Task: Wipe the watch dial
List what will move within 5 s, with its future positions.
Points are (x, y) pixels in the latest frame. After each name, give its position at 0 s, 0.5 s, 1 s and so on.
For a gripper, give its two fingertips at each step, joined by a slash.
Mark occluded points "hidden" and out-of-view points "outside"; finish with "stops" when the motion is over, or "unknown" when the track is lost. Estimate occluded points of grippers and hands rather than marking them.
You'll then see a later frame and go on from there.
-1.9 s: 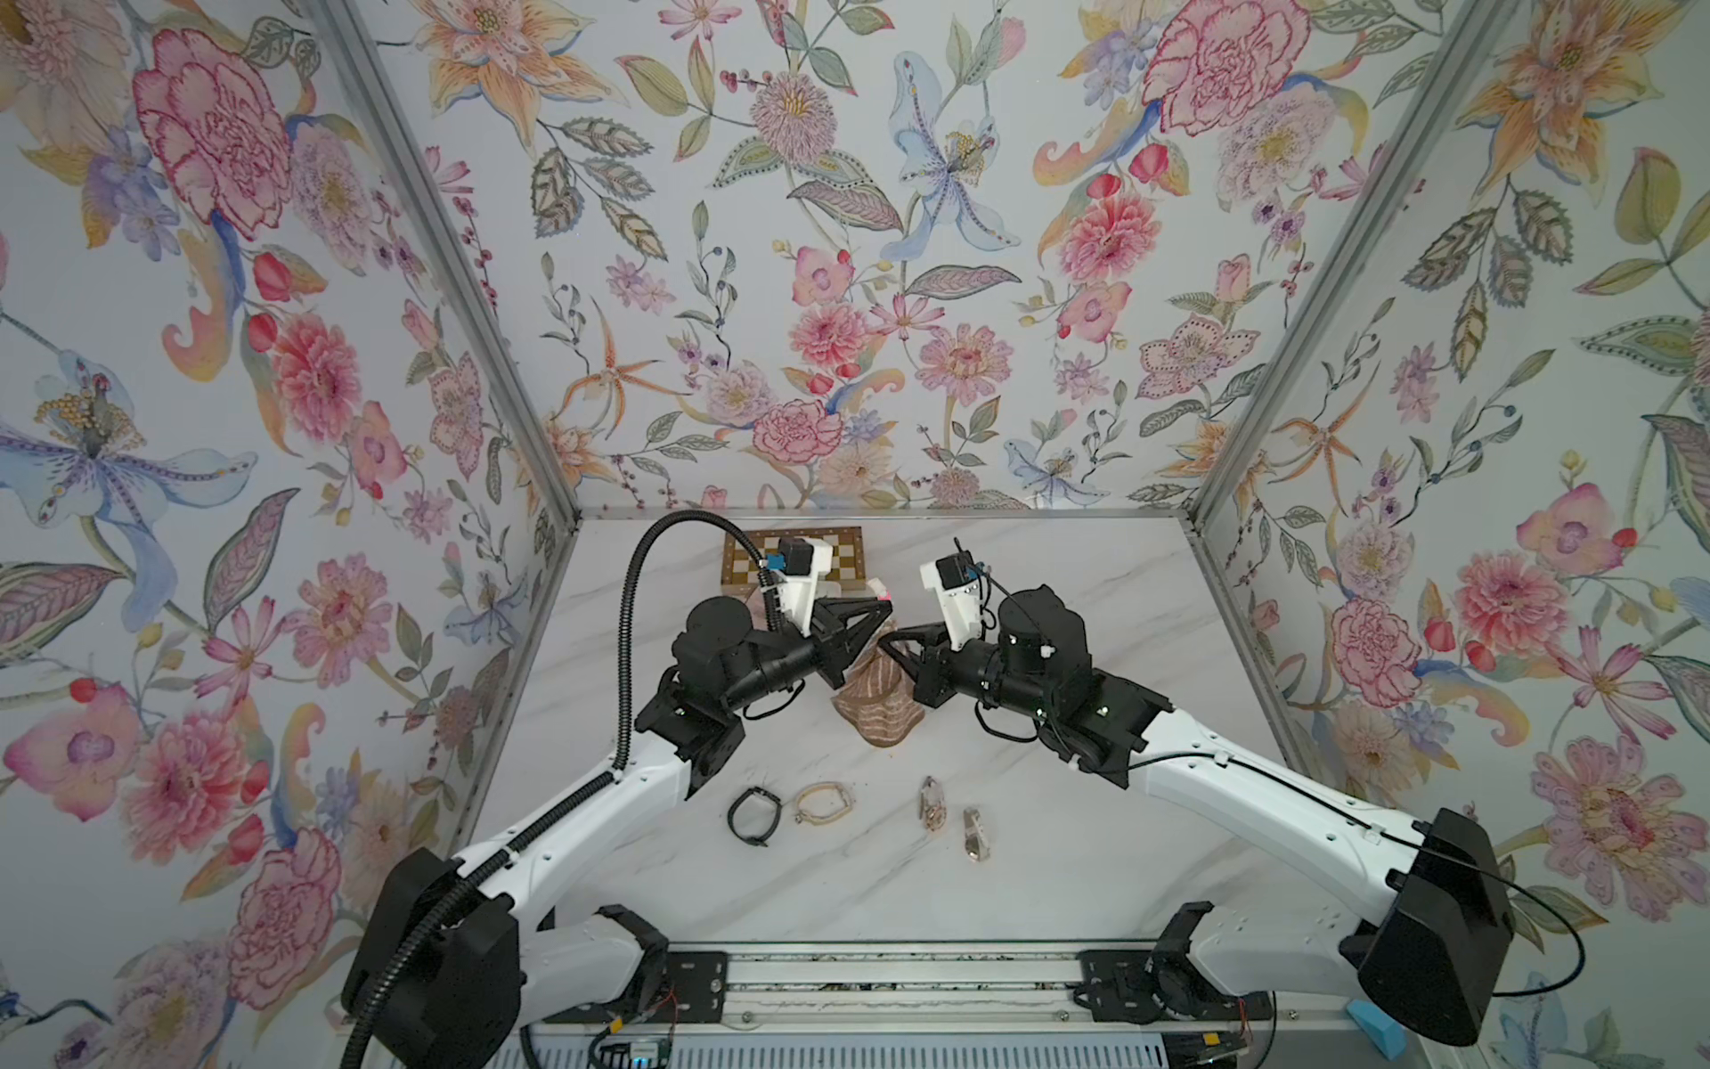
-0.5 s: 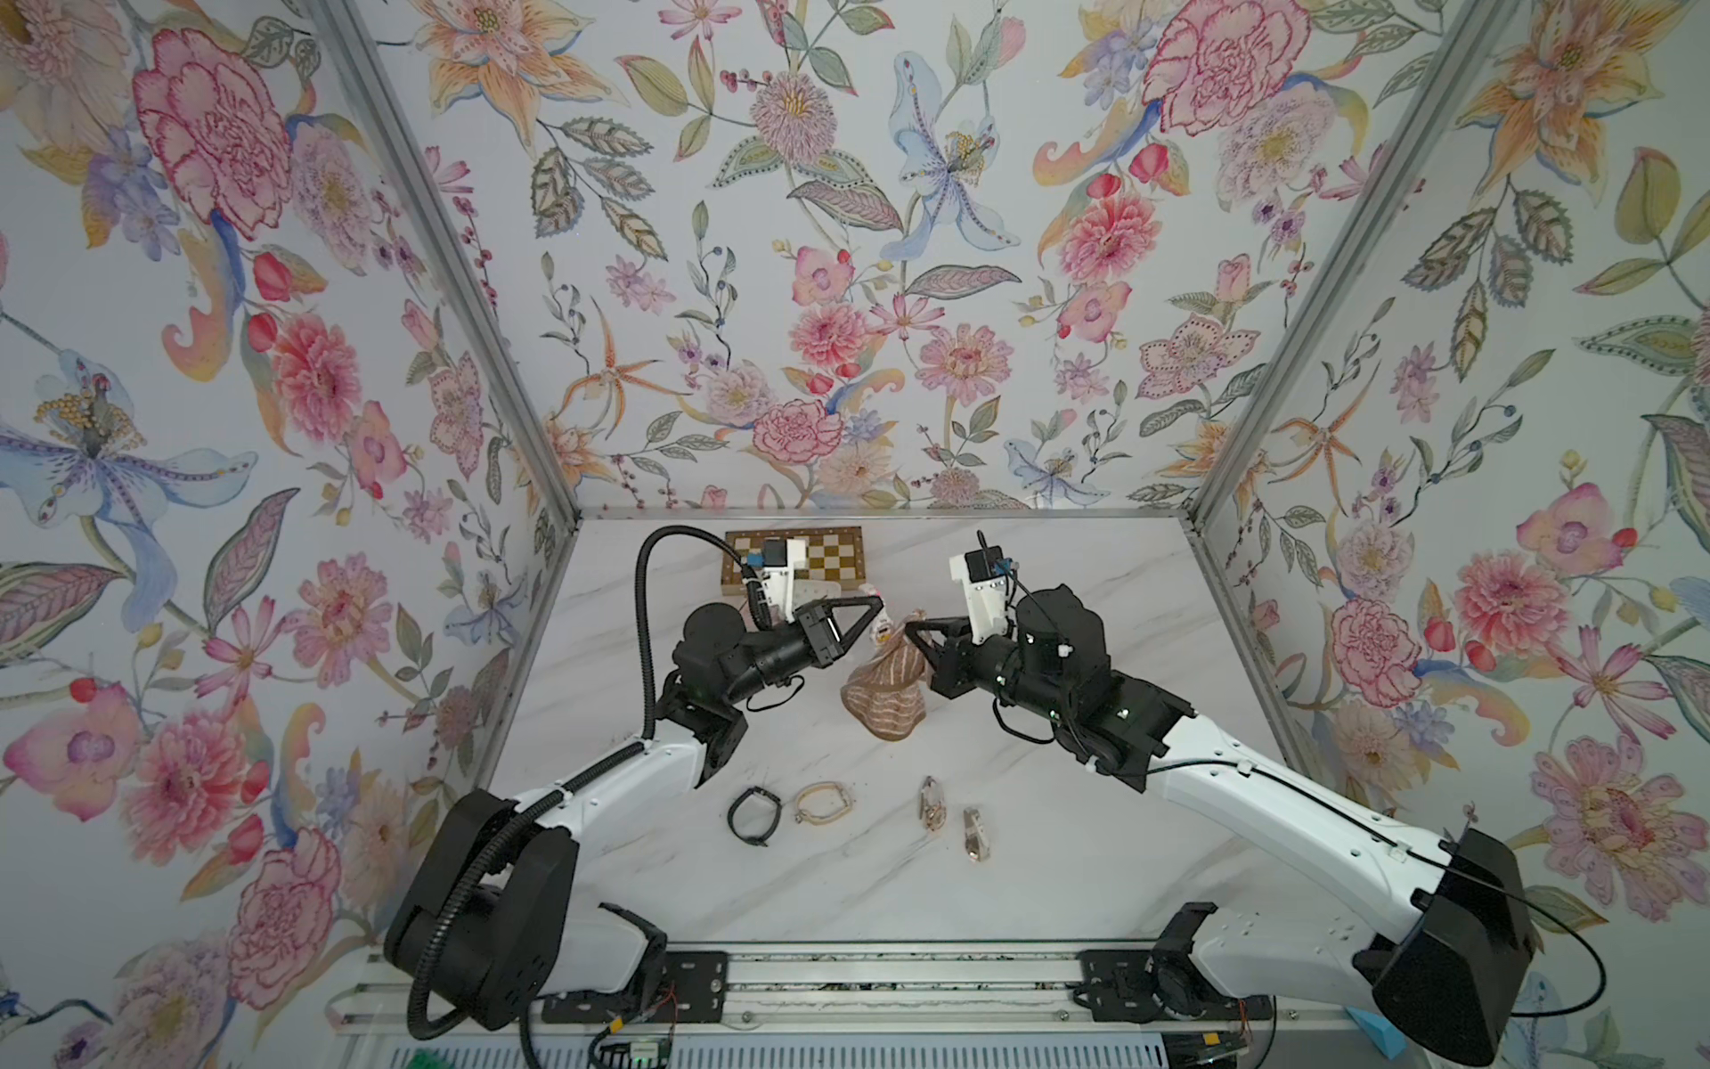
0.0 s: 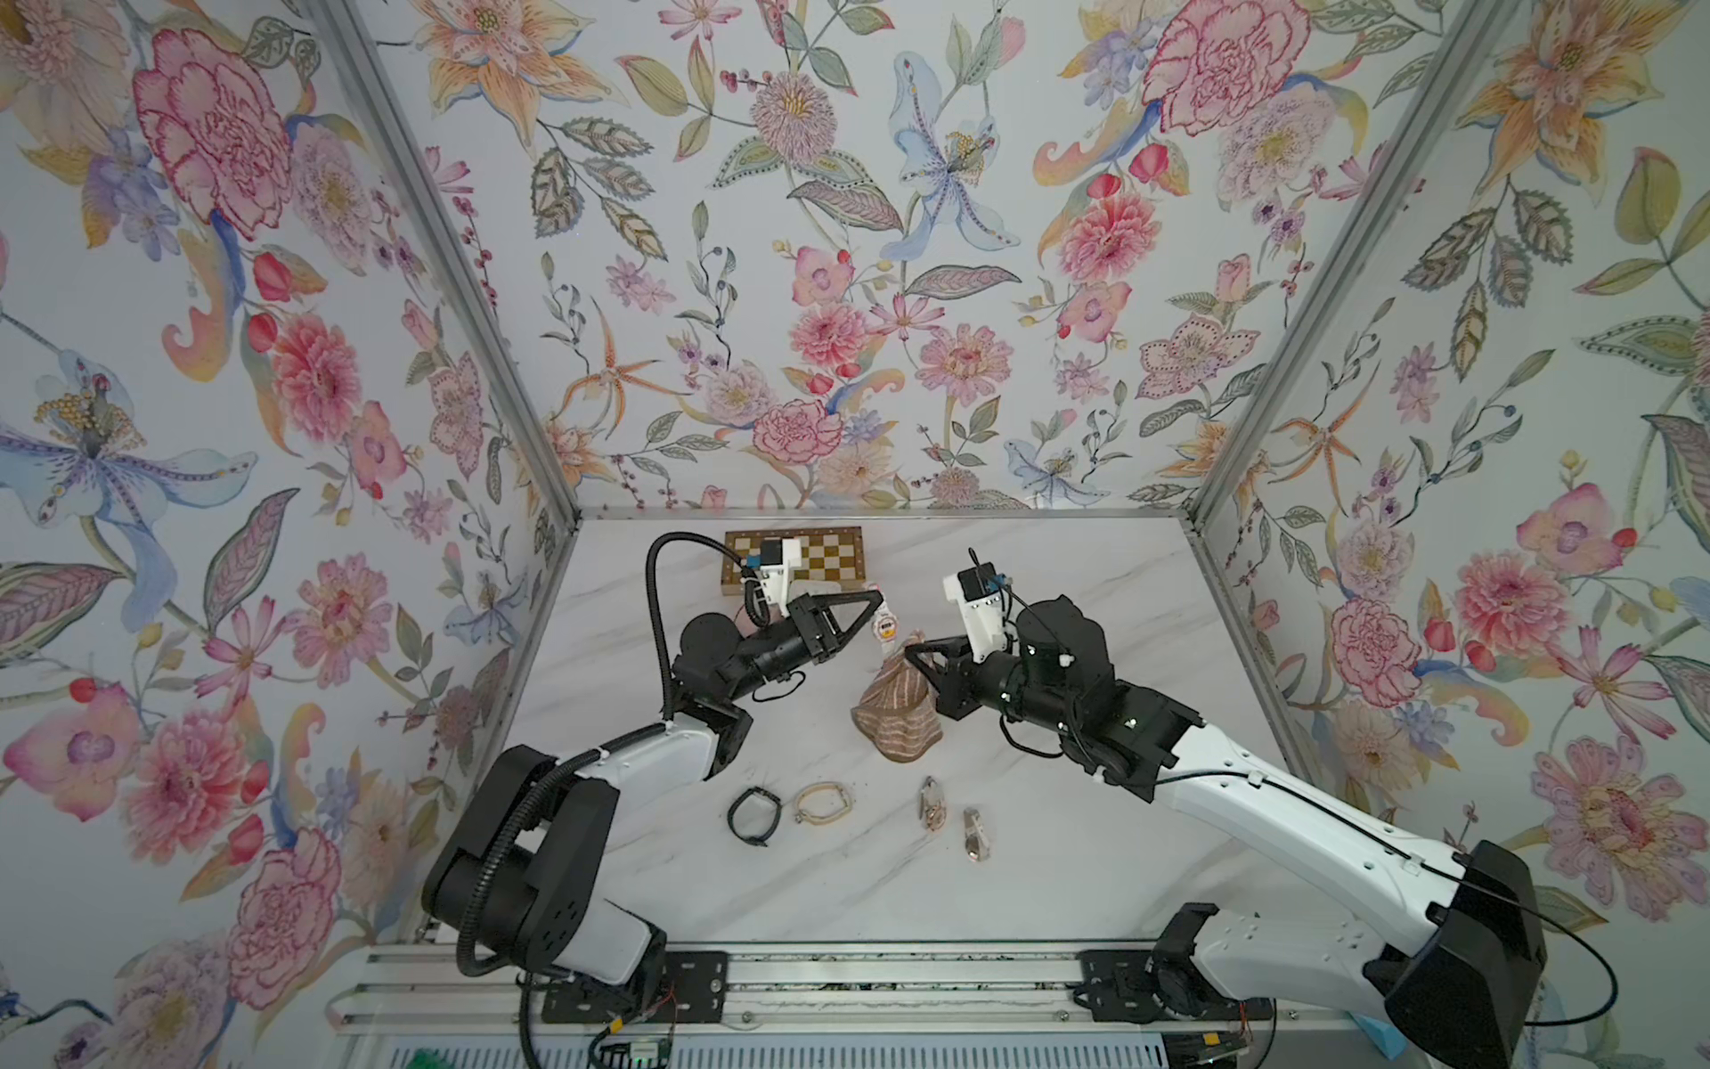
brown striped cloth: (898, 708) (892, 695) (877, 698) (881, 693) (886, 690) (891, 692) (894, 691) (898, 689) (908, 687) (945, 688) (982, 689)
robot's right gripper: (909, 649)/(909, 649) (889, 648)/(889, 648) (886, 642)/(886, 642) (891, 635)/(891, 635) (887, 636)/(887, 636) (888, 637)/(888, 637) (888, 638)/(888, 638) (892, 634)/(893, 634) (896, 634)/(896, 634) (932, 629)/(932, 629) (1014, 633)/(1014, 633)

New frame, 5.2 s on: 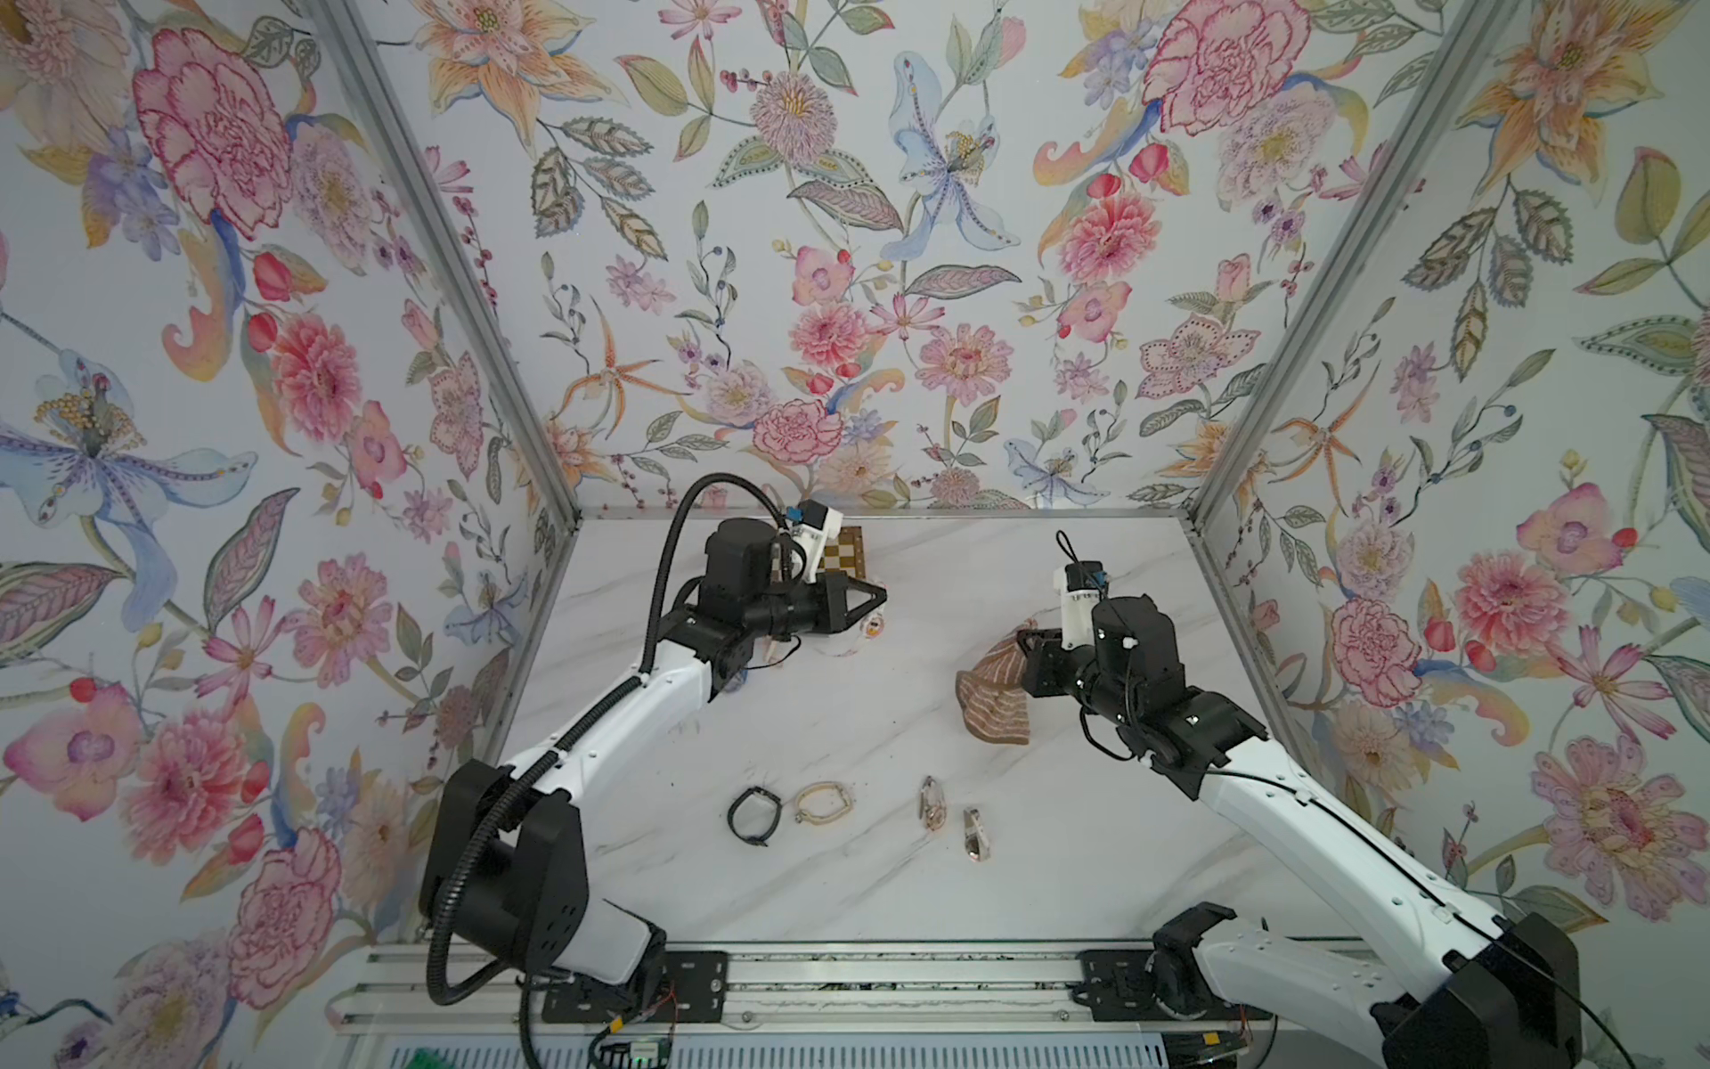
brown striped cloth: (997, 690) (1009, 686) (1005, 692) (1003, 698) (1006, 701) (1002, 705) (994, 709) (997, 717) stops
pink and white watch: (874, 617) (826, 660) hidden hidden hidden hidden (852, 639) stops
robot's left gripper: (884, 596)/(884, 596) (832, 661)/(832, 661) (847, 642)/(848, 642) (871, 630)/(872, 630) (859, 620)/(887, 630) (797, 639)/(859, 649) (822, 769)/(873, 757) (853, 774)/(878, 736) (843, 786)/(863, 746) (828, 782)/(849, 742) (830, 779)/(852, 743)
robot's right gripper: (1021, 634)/(1021, 634) (1016, 641)/(1016, 641) (1012, 647)/(1012, 647) (1012, 647)/(1012, 647) (1014, 651)/(1015, 651) (1015, 654)/(1016, 654) (1003, 660)/(1003, 660) (1003, 667)/(1003, 667) (1009, 673)/(1009, 673) stops

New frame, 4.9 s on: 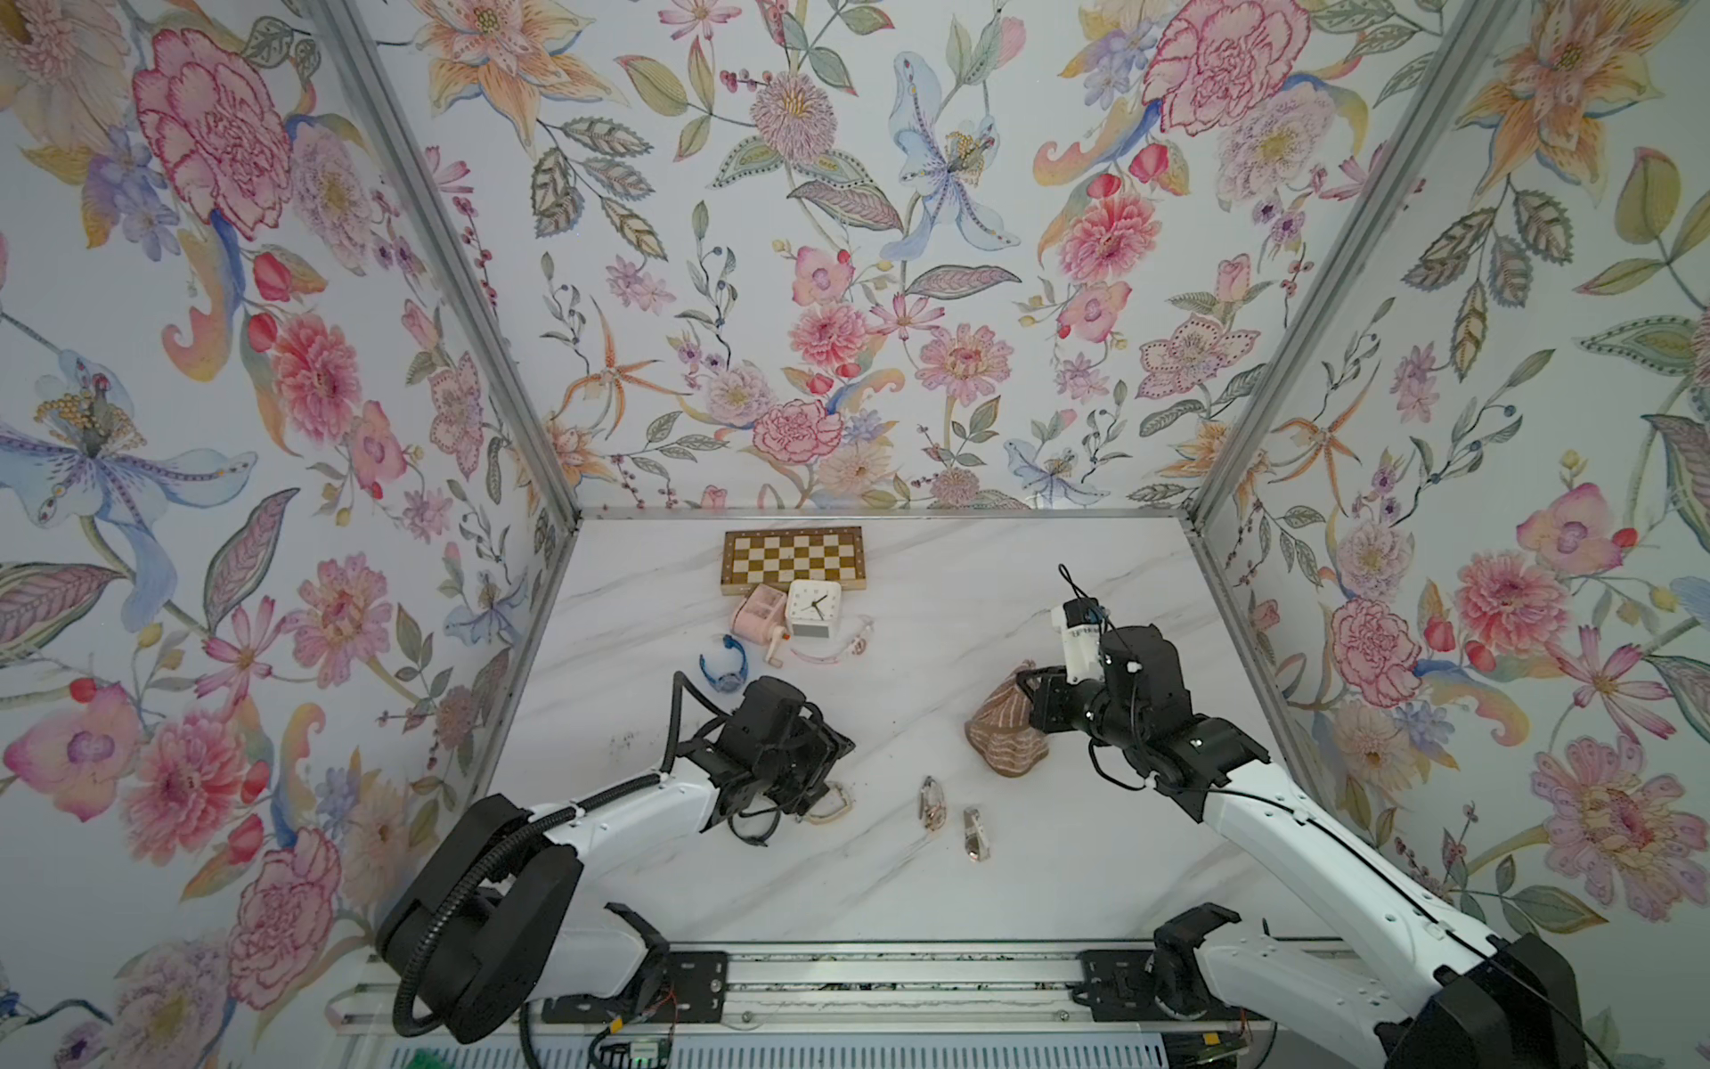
brown striped cloth: (1007, 724) (1010, 724) (1014, 723) (1018, 722) (1018, 722) (1018, 722) (1015, 722) (1015, 732) (1007, 748) (951, 746) (983, 692)
beige strap watch: (823, 802) (823, 802) (829, 793) (836, 783) (842, 764) (836, 764) (834, 759) hidden (860, 676) (855, 644) (890, 655)
robot's left gripper: (829, 782)/(851, 744) (830, 782)/(852, 748) (828, 798)/(845, 772) (852, 768)/(860, 761) (851, 752)/(861, 750) (852, 754)/(853, 754) (853, 747)/(854, 747) (856, 657)/(857, 657) (869, 647)/(869, 647) (857, 624)/(858, 624) (895, 631)/(896, 630)
robot's right gripper: (1020, 675)/(1020, 675) (1021, 675)/(1021, 675) (1022, 677)/(1022, 677) (1031, 674)/(1032, 674) (1031, 674)/(1031, 674) (1032, 674)/(1032, 674) (1032, 672)/(1033, 672) (1033, 683)/(1033, 683) (1019, 698)/(1019, 698) (972, 691)/(972, 691) (1002, 644)/(1002, 644)

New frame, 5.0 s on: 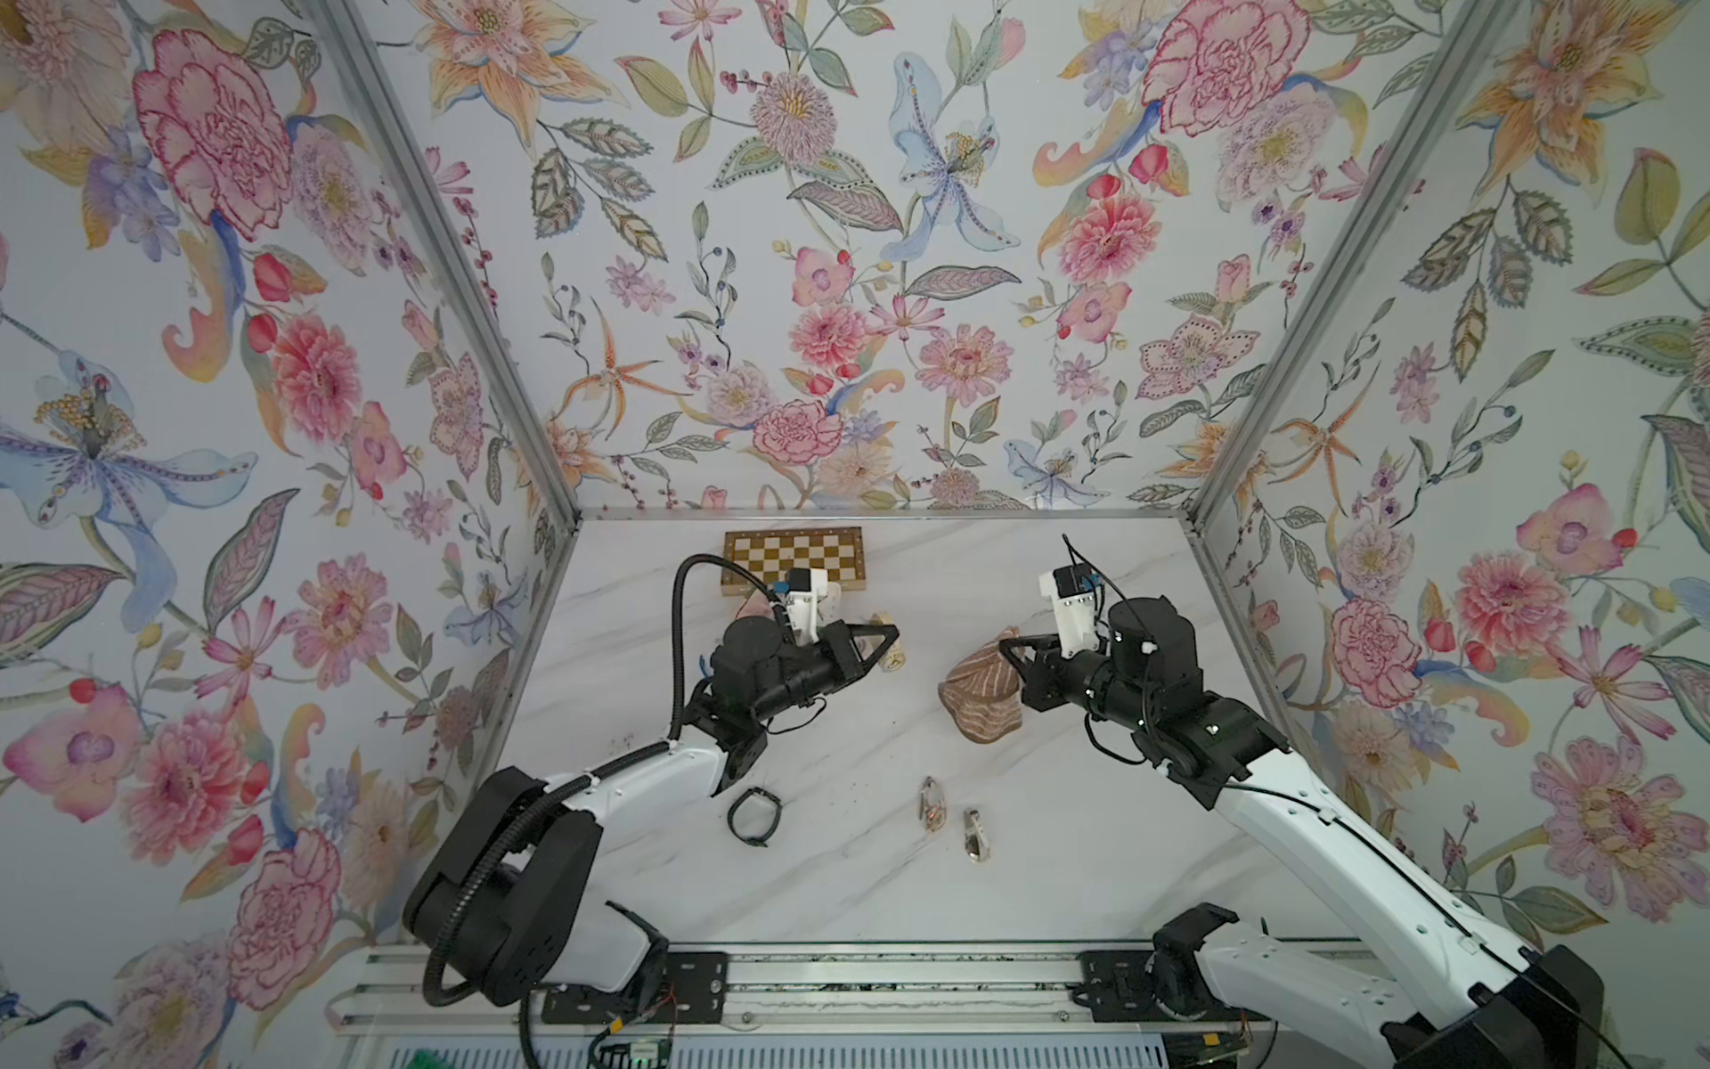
brown striped cloth: (983, 692) (989, 716) (1004, 711) (1003, 715) (1003, 719) (1007, 719) (1007, 721) (1006, 718) (973, 720) (918, 723) (900, 706)
beige strap watch: (890, 655) (836, 724) (831, 734) (831, 731) (830, 730) (826, 730) (821, 730) (820, 730) hidden (898, 620) (906, 625)
robot's left gripper: (895, 631)/(896, 630) (856, 712)/(857, 712) (840, 723)/(857, 730) (843, 724)/(853, 732) (844, 725)/(853, 734) (841, 729)/(850, 738) (840, 736)/(843, 739) (852, 724)/(853, 724) (887, 601)/(887, 601) (894, 590)/(894, 589) (903, 600)/(903, 600)
robot's right gripper: (1002, 644)/(1002, 644) (1010, 660)/(1011, 660) (1012, 665)/(1013, 665) (1013, 669)/(1013, 669) (1015, 668)/(1015, 668) (1018, 668)/(1018, 668) (1018, 670)/(1018, 670) (1021, 673)/(1021, 672) (993, 663)/(993, 662) (933, 671)/(933, 671) (909, 655)/(909, 655)

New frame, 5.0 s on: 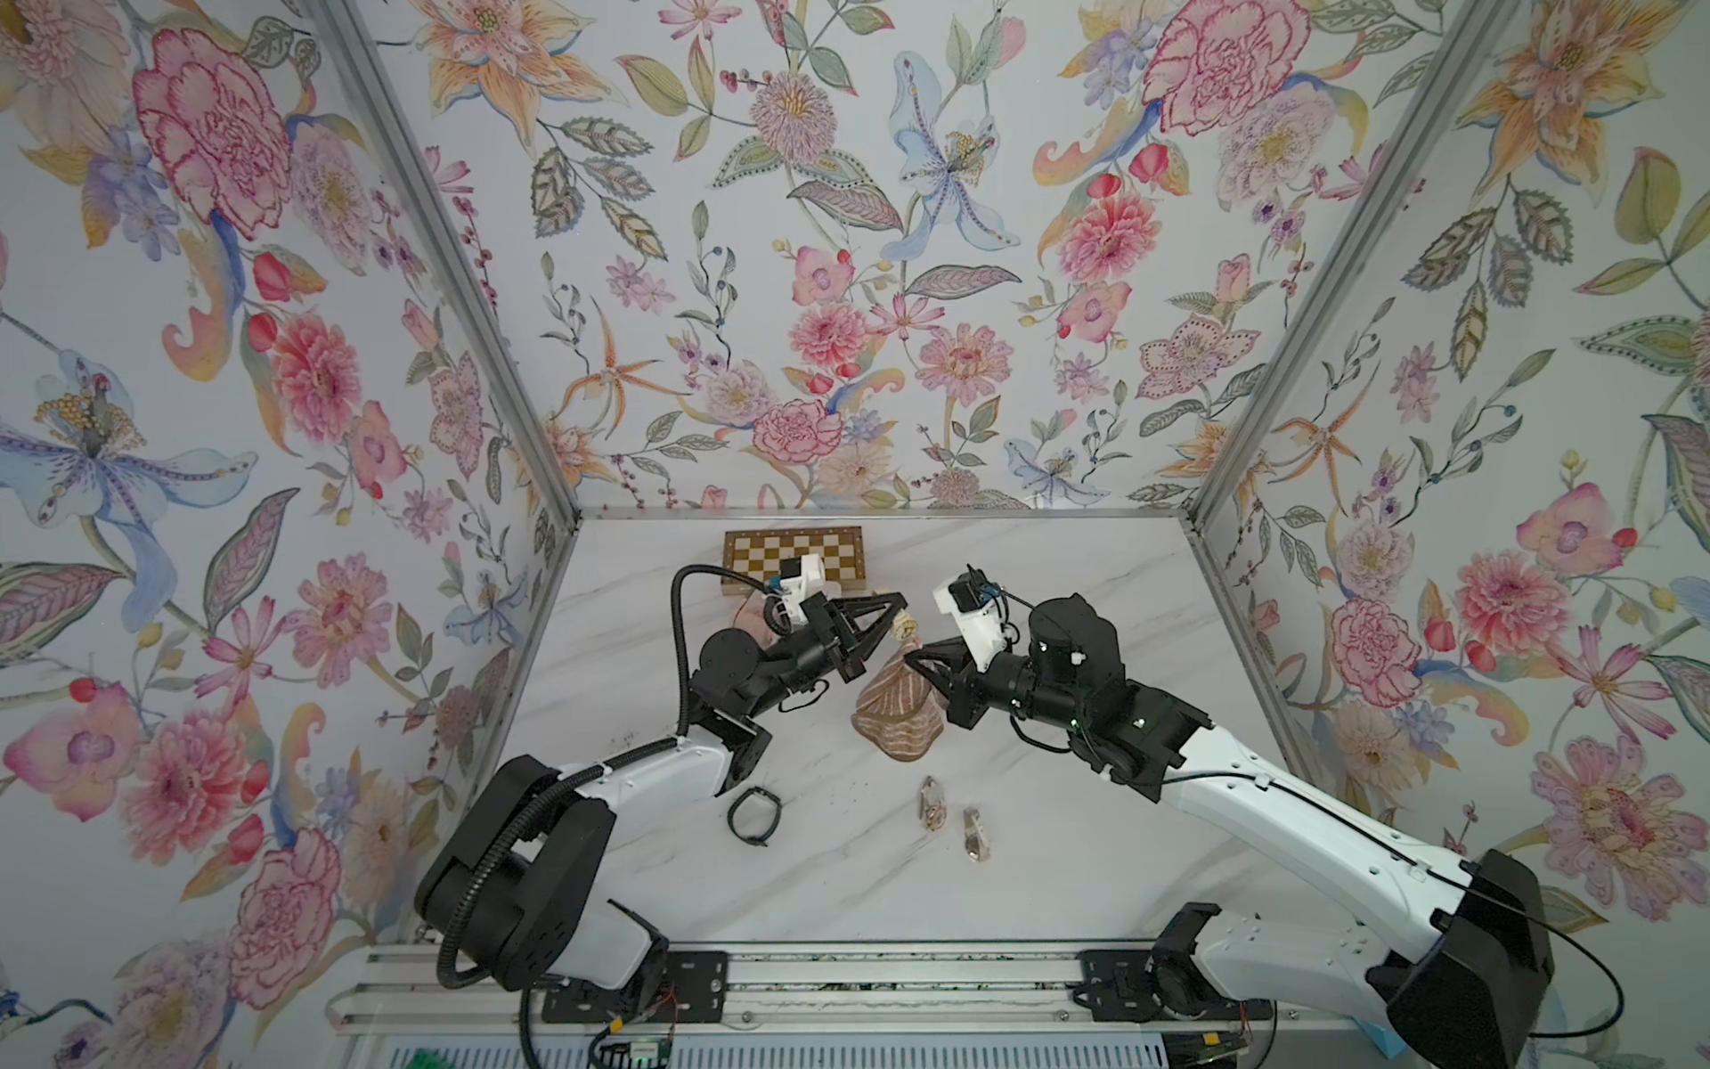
brown striped cloth: (900, 706) (900, 706) (897, 712) (900, 709) (918, 695) (919, 693) (936, 690) (936, 718) (912, 717) stops
robot's left gripper: (903, 600)/(903, 600) (910, 617)/(910, 617) (913, 624)/(913, 624) stops
robot's right gripper: (909, 655)/(909, 655) (902, 657)/(903, 656) (913, 650)/(913, 650) (912, 652)/(912, 652) (905, 659)/(905, 659) (927, 631)/(927, 631) (948, 633)/(948, 633) (929, 681)/(930, 681) (902, 675)/(902, 674) (905, 659)/(905, 659) (898, 671)/(898, 671)

